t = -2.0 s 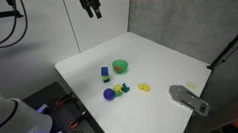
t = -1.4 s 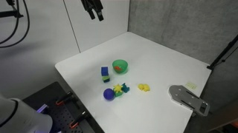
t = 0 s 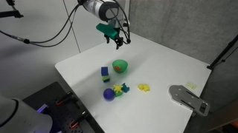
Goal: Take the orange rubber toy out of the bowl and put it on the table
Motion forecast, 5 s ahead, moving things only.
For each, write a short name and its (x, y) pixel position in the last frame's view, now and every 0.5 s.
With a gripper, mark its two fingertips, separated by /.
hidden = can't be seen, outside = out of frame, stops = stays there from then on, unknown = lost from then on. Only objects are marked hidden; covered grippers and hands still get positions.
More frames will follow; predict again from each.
gripper: (117, 49)/(108, 43) (119, 55)/(111, 51) (122, 62)/(114, 58) (123, 64)/(116, 61) (122, 67)/(116, 64) (120, 69)/(113, 66) (119, 72)/(112, 68) (120, 73)/(113, 70) (122, 70)/(115, 67) (124, 67)/(117, 64) (124, 67)/(117, 64)

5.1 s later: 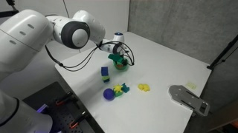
orange rubber toy: (120, 66) (119, 66) (120, 64) (122, 60) (125, 64) (126, 78) (132, 81) stops
gripper: (124, 67)/(117, 65) (122, 68)/(117, 66) (122, 66)/(118, 64) (124, 61)/(120, 59) (127, 66)/(123, 64) (129, 77)/(123, 71) (128, 74)/(120, 68) (121, 63)/(113, 57) (115, 53)/(106, 46) (106, 41)/(98, 36) (101, 29)/(92, 24)

